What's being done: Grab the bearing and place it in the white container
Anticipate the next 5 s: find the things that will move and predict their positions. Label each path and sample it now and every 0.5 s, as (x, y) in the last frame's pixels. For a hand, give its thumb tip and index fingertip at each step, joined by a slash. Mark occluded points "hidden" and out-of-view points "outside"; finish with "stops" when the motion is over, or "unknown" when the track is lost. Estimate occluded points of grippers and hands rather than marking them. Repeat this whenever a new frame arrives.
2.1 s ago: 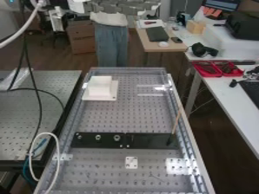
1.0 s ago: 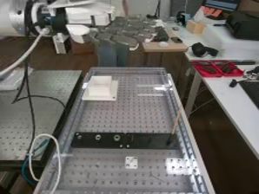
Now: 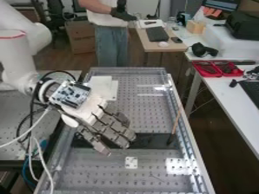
five-fingered robot hand: (110, 123)/(128, 126) (106, 129)/(122, 128) (109, 130)/(123, 128) (114, 129)/(125, 125) (114, 132)/(125, 128) (115, 135)/(125, 131) (115, 137)/(124, 133) (115, 137)/(124, 133) (115, 137)/(124, 133) (115, 138)/(123, 135) (115, 138)/(123, 136)
human hand, black-gloved on the left: (129, 17)/(137, 19) (129, 21)/(137, 23) (130, 20)/(139, 23) (131, 20)/(140, 22) (131, 22)/(140, 24) (131, 24)/(140, 26) (131, 25)/(140, 28) stops

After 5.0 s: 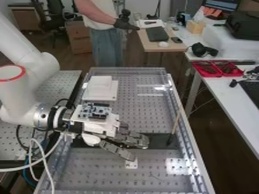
five-fingered robot hand: (115, 138)/(123, 136) (115, 138)/(123, 136) (115, 138)/(123, 136) (115, 138)/(123, 137) (115, 138)/(122, 137) (115, 138)/(122, 137) (115, 138)/(122, 137) (115, 138)/(121, 137) (115, 138)/(121, 137) (115, 136)/(121, 135) (115, 130)/(122, 129)
human hand, black-gloved on the left: (131, 26)/(140, 29) (131, 26)/(140, 29) (131, 26)/(140, 28) (131, 26)/(140, 28) (131, 25)/(140, 28) (132, 24)/(141, 27) (132, 24)/(141, 27) (132, 24)/(141, 27) (132, 24)/(141, 27) (132, 22)/(141, 25) (133, 15)/(141, 16)

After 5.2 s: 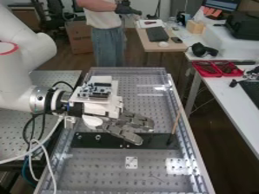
five-fingered robot hand: (115, 127)/(122, 126) (112, 87)/(117, 85) (108, 65)/(113, 62) (105, 70)/(110, 68) (102, 75)/(107, 74) (99, 80)/(104, 80) (97, 76)/(103, 75) (99, 76)/(110, 74) (102, 75)/(118, 70) (105, 57)/(123, 50) (109, 47)/(131, 40)
human hand, black-gloved on the left: (133, 12)/(142, 13) outside outside outside (122, 9)/(129, 9) (121, 9)/(127, 10) (118, 9)/(124, 9) (118, 9)/(124, 10) (118, 10)/(125, 11) outside outside
human hand, bare on the right: outside outside outside outside (128, 37)/(129, 42) (128, 37)/(129, 42) (124, 38)/(126, 42) (123, 39)/(125, 43) (127, 39)/(129, 43) (142, 36)/(149, 37) (147, 34)/(156, 34)

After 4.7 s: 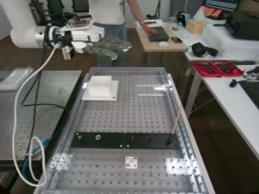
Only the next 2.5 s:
five-fingered robot hand: (106, 49)/(125, 42) (111, 45)/(134, 38) (115, 44)/(140, 38) (117, 49)/(141, 42) (117, 47)/(143, 39) (117, 45)/(144, 33)
human hand, bare on the right: (148, 35)/(157, 34) (147, 34)/(156, 33) (145, 29)/(152, 29) outside outside outside

